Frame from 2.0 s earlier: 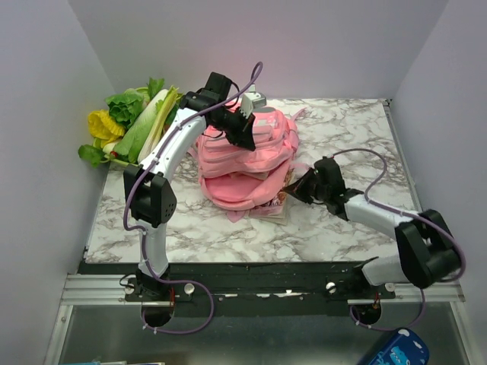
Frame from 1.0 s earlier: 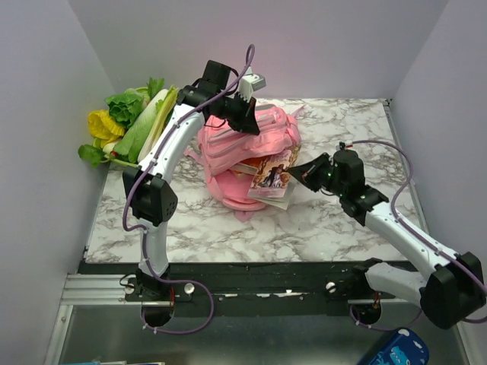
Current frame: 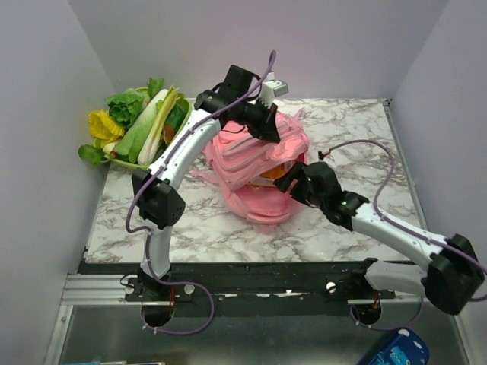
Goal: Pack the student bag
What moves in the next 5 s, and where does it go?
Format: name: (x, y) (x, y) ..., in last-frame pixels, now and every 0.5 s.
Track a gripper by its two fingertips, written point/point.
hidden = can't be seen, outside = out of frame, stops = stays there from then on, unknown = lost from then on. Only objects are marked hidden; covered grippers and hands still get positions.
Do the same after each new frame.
pink backpack: (257, 167) (278, 185) (271, 171) (267, 164) (264, 161) (262, 158) stops
robot's left gripper: (280, 139)/(280, 139) (304, 156)/(305, 158) (299, 157)/(299, 157) (287, 157)/(287, 158) (298, 161)/(300, 163) (235, 112)/(241, 119) (237, 130)/(244, 136) (238, 146)/(244, 154) (245, 160)/(250, 169) (246, 158)/(253, 165) (246, 154)/(253, 162)
robot's right gripper: (276, 181)/(291, 189) (292, 218)/(305, 221) (279, 245)/(284, 242) (291, 220)/(291, 220) (302, 194)/(305, 195) (280, 188)/(297, 190) (257, 219)/(270, 218) (278, 208)/(287, 210) (296, 195)/(311, 200) (272, 219)/(287, 221) (259, 208)/(272, 210)

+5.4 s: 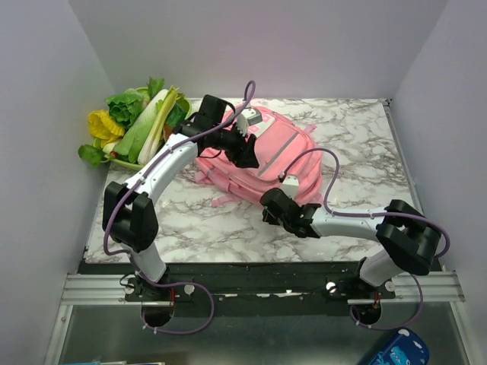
pink backpack: (259, 157) (260, 158) (260, 158) (262, 160) (264, 162) (265, 164) (265, 166) (263, 167) stops
robot's left gripper: (253, 156)/(259, 166) (267, 164)/(273, 184) (270, 175)/(274, 197) (270, 170)/(273, 187) (275, 180)/(275, 180) (272, 182)/(272, 182) (270, 182)/(270, 182) (261, 178)/(261, 178) (267, 177)/(267, 177) stops
robot's right gripper: (264, 212)/(270, 213) (273, 214)/(273, 214) (275, 216)/(275, 216) (274, 216)/(274, 216) (289, 209)/(289, 209) (286, 219)/(286, 219) (291, 216)/(291, 216) (293, 226)/(304, 227) (280, 222)/(291, 219) (273, 210)/(283, 207) (284, 211)/(284, 211)

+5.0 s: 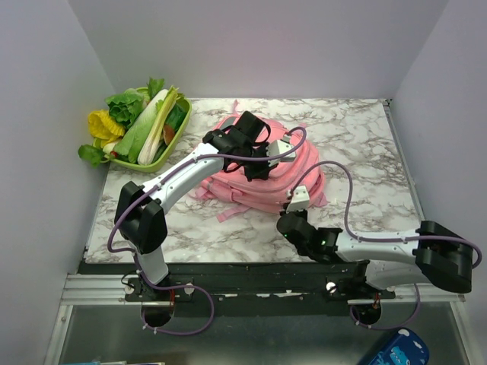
robot's right gripper: (284, 211)/(284, 211) (282, 215)/(291, 213) (272, 213)/(281, 211) (281, 211)/(281, 211) (292, 217)/(292, 217) (298, 218)/(298, 218) (314, 209)/(314, 209) (297, 215)/(307, 214) (279, 213)/(291, 209) (279, 213)/(285, 212) (288, 214)/(288, 214)

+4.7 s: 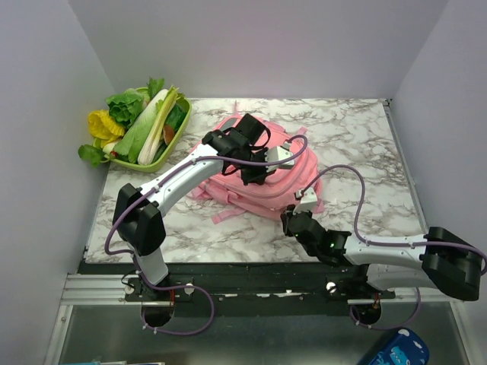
pink backpack: (258, 168) (260, 169) (263, 171) (261, 172) (252, 181) (247, 187) stops
robot's left gripper: (262, 182)/(262, 182) (264, 181)/(264, 181) (265, 185)/(265, 185) (261, 187)/(261, 187) (250, 196)/(250, 196) (249, 195)/(249, 195) (262, 187)/(265, 213) (275, 181)/(285, 204) (279, 176)/(289, 194) (283, 182)/(288, 191) (276, 166)/(289, 188)
robot's right gripper: (283, 214)/(285, 214) (292, 215)/(292, 215) (304, 212)/(304, 212) (311, 202)/(311, 202) (317, 195)/(317, 195) (313, 197)/(313, 197) (307, 207)/(307, 207) stops

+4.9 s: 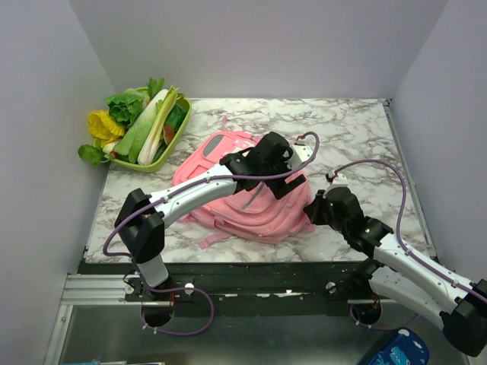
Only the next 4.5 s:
pink backpack: (243, 187) (243, 187) (248, 183) (261, 176) (258, 179) (253, 182) (246, 184) (243, 185) (241, 184) (241, 189)
robot's left gripper: (277, 167)/(289, 189) (277, 171)/(286, 188) (289, 181)/(289, 181) (295, 188)/(295, 188) (280, 192)/(280, 192) (262, 196)/(262, 196) (247, 202)/(247, 203) (244, 204)/(244, 205) (245, 204)/(245, 205) (259, 174)/(257, 199)
robot's right gripper: (305, 209)/(305, 209) (305, 209)/(305, 209) (306, 209)/(306, 209) (304, 213)/(304, 213) (305, 215)/(305, 215) (308, 211)/(308, 211) (295, 201)/(295, 201) (299, 196)/(299, 196) (299, 175)/(303, 175) (304, 162)/(327, 165)

